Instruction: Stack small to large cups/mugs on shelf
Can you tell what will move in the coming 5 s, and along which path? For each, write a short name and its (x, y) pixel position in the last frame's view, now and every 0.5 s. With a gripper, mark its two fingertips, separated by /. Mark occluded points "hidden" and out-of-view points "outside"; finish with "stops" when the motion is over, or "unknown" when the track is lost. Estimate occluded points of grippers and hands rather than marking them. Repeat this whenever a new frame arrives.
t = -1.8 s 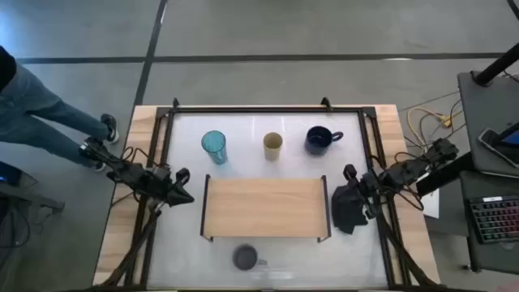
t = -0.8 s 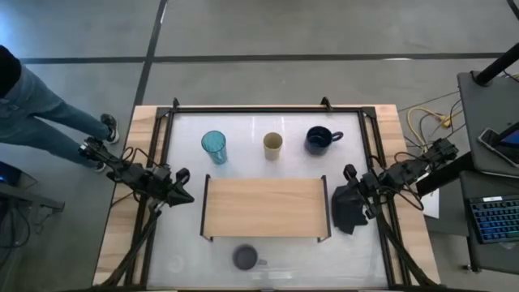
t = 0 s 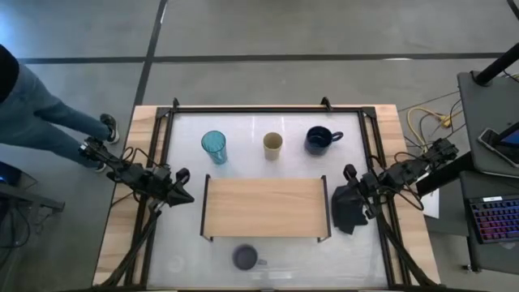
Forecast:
robot's left gripper: (195, 202)/(195, 202) (195, 202)/(195, 202) (195, 202)/(195, 202) (195, 202)/(195, 202) (185, 162)/(185, 162) (162, 159)/(162, 159) (198, 170)/(198, 170) (189, 156)/(189, 156) (183, 153)/(183, 153) (180, 149)/(180, 149) (180, 149)/(180, 149)
robot's right gripper: (336, 200)/(334, 197) (337, 199)/(335, 195) (340, 196)/(338, 193) (357, 183)/(356, 179) (377, 158)/(376, 154) (364, 162)/(363, 158) (366, 142)/(365, 140) (381, 123)/(380, 120) (361, 117)/(363, 117) (355, 120)/(356, 119) (322, 157)/(322, 155)

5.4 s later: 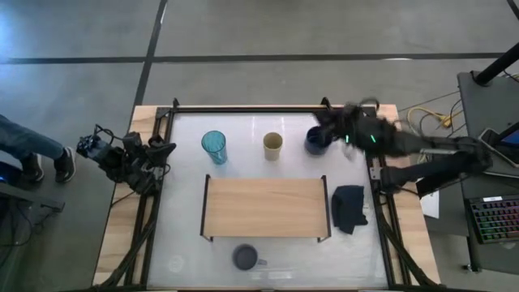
robot's right gripper: (314, 109)/(317, 108) (331, 113)/(333, 112) (326, 124)/(328, 121) (321, 128)/(325, 122) (323, 125)/(326, 119) (324, 127)/(327, 121) (323, 129)/(327, 123) (321, 131)/(325, 125) (320, 132)/(324, 127) (323, 130)/(324, 129) (328, 127)/(328, 126)

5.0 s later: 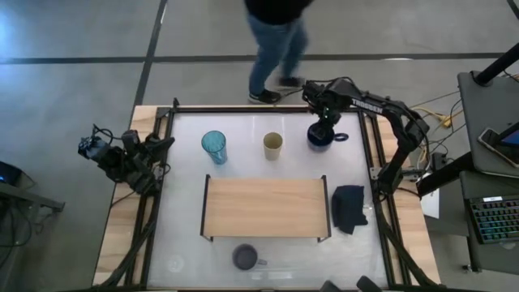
dark blue mug: (323, 137) (310, 131) (288, 159) (280, 187) (269, 196) (260, 208) (265, 207) (269, 206) stops
robot's left gripper: (178, 142)/(178, 142) (179, 143)/(179, 143) (180, 144)/(180, 144) (192, 155)/(192, 155) (202, 170)/(202, 170) (203, 185)/(203, 185) (212, 195)/(212, 195) (226, 204)/(226, 204) (239, 213)/(239, 213) (244, 216)/(244, 216) (245, 214)/(245, 214)
robot's right gripper: (328, 127)/(328, 126) (317, 114)/(317, 114) (301, 150)/(301, 150) (292, 175)/(292, 175) (280, 187)/(280, 187) (272, 196)/(272, 196) (274, 196)/(274, 196) (276, 192)/(276, 192) (278, 193)/(278, 193) (276, 195)/(278, 193) (281, 186)/(283, 184)

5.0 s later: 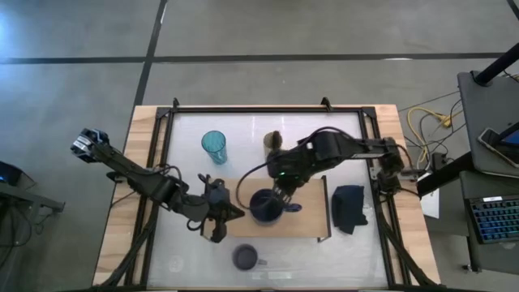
robot's left gripper: (245, 214)/(245, 214) (254, 216)/(254, 216) (254, 211)/(254, 211) (255, 201)/(255, 201) (256, 195)/(256, 195) (250, 192)/(250, 192) (246, 203)/(246, 203) (252, 208)/(252, 208) (254, 201)/(254, 201) stops
robot's right gripper: (281, 186)/(283, 184) (299, 182)/(299, 182) (296, 197)/(296, 197) (290, 208)/(290, 208) (284, 213)/(284, 213) (288, 215)/(288, 215) (290, 194)/(290, 194) (288, 196)/(288, 196) (288, 207)/(288, 207) (294, 205)/(294, 205) (288, 207)/(288, 207)

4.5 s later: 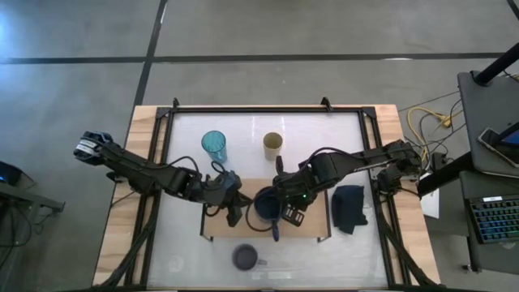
dark blue mug: (268, 208) (265, 209) (260, 210) (250, 209) (242, 209) (236, 208) (233, 208) (231, 209) (227, 209) stops
robot's left gripper: (253, 200)/(253, 200) (250, 199)/(250, 199) (241, 199)/(241, 199) (228, 200)/(228, 200) (225, 199)/(225, 199) (214, 200)/(214, 200) (207, 193)/(207, 193) (210, 196)/(210, 196) (207, 194)/(207, 194) stops
robot's right gripper: (294, 205)/(294, 205) (288, 207)/(288, 207) (280, 208)/(280, 208) (269, 211)/(269, 211) (260, 210)/(260, 210) (256, 212)/(256, 211) (250, 211)/(250, 211) (251, 205)/(251, 205) (244, 207)/(244, 207) (243, 210)/(243, 210) (243, 206)/(243, 206)

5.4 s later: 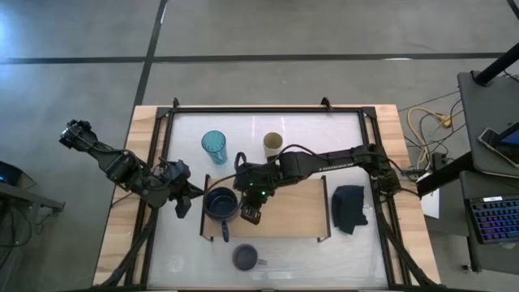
robot's left gripper: (204, 192)/(204, 192) (206, 207)/(206, 207) (208, 202)/(208, 202) (204, 201)/(204, 201) (199, 221)/(199, 221) (199, 249)/(199, 249) (193, 268)/(193, 268) (181, 262)/(181, 262) (178, 268)/(178, 268) stops
robot's right gripper: (242, 208)/(242, 208) (243, 205)/(243, 205) (242, 208)/(242, 208) (248, 207)/(248, 207) (264, 187)/(264, 187) (283, 213)/(286, 206) (274, 217)/(277, 211) (267, 217)/(270, 213) (274, 242)/(278, 238) (261, 263)/(264, 260) (259, 263)/(263, 258)

